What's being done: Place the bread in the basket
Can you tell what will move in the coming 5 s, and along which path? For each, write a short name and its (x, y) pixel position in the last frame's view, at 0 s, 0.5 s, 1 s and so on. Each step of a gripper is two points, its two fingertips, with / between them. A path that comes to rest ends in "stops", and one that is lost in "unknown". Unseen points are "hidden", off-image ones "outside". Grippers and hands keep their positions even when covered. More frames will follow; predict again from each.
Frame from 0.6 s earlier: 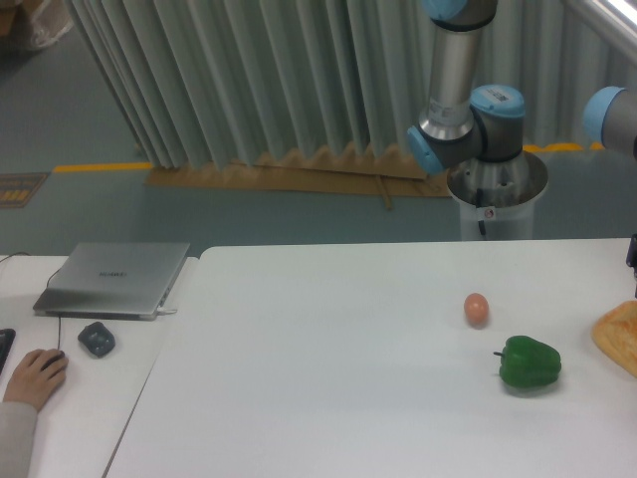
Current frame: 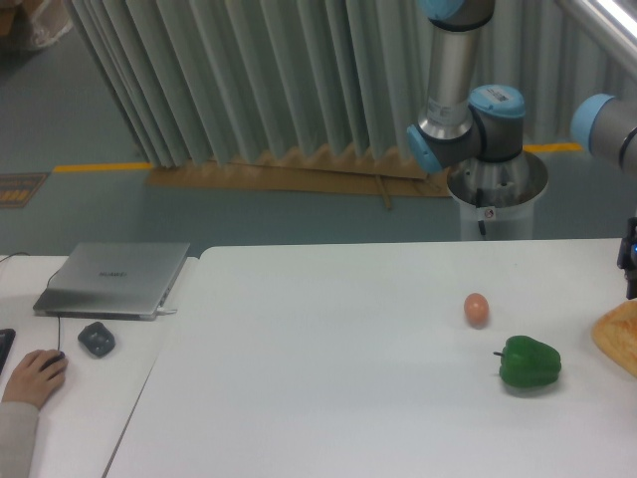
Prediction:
golden triangular bread: (623, 337) (623, 337) (623, 337) (624, 338) (625, 342) (627, 337) (619, 318) hidden hidden hidden hidden
gripper: outside outside/(607, 298) outside/(622, 299) outside/(623, 312) outside/(631, 327) outside outside/(629, 302) outside outside outside outside

